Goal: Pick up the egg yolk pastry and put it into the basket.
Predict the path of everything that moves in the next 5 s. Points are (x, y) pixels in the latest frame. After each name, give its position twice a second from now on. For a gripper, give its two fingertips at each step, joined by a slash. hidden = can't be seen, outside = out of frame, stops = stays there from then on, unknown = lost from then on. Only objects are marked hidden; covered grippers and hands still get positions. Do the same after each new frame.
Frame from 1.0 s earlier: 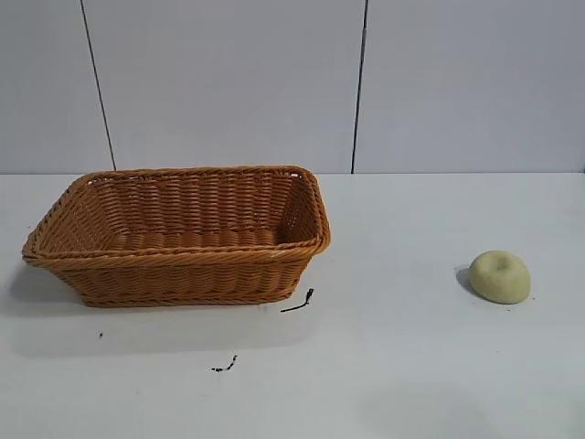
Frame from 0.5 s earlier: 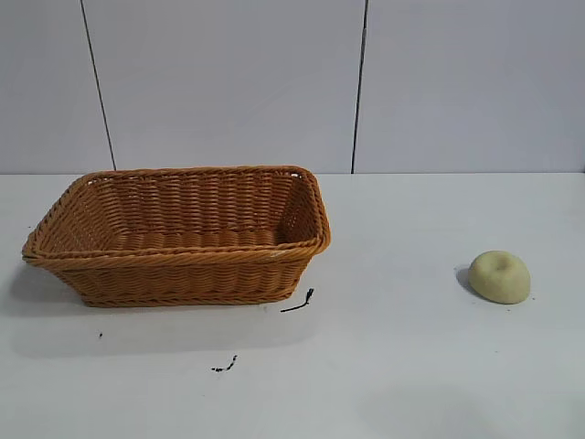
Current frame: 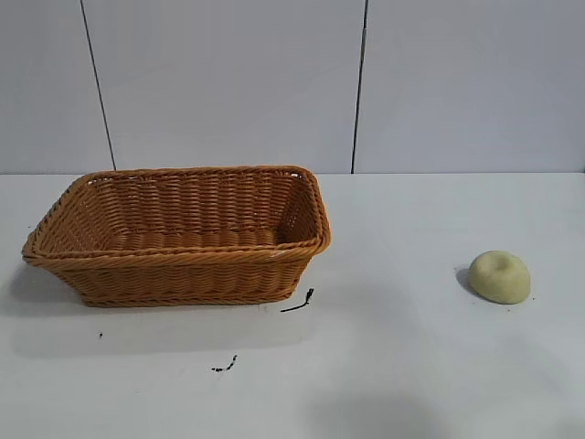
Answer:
pale yellow egg yolk pastry: (499, 276) (499, 276) (499, 276) (499, 276) (499, 276) (499, 276) (505, 244) (515, 186) (500, 120) (368, 94) (237, 138)
robot's right gripper: outside outside (519, 203)/(581, 204) (474, 187)/(532, 185) (485, 228)/(541, 223) (470, 275)/(523, 275) (489, 281)/(501, 282) (505, 167)/(509, 167) (467, 86)/(470, 86) (292, 98)/(295, 98) (195, 181)/(198, 181)

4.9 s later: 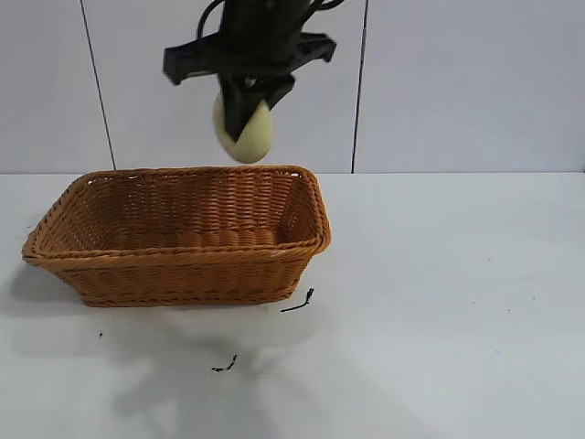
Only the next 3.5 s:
pale yellow egg yolk pastry: (243, 125) (206, 206) (199, 238) stops
robot's right gripper: (197, 169)/(200, 169) (195, 210)/(204, 208) (181, 185)/(230, 173) (349, 118)/(394, 115) (460, 113)/(509, 116) (486, 103)/(540, 106) outside outside

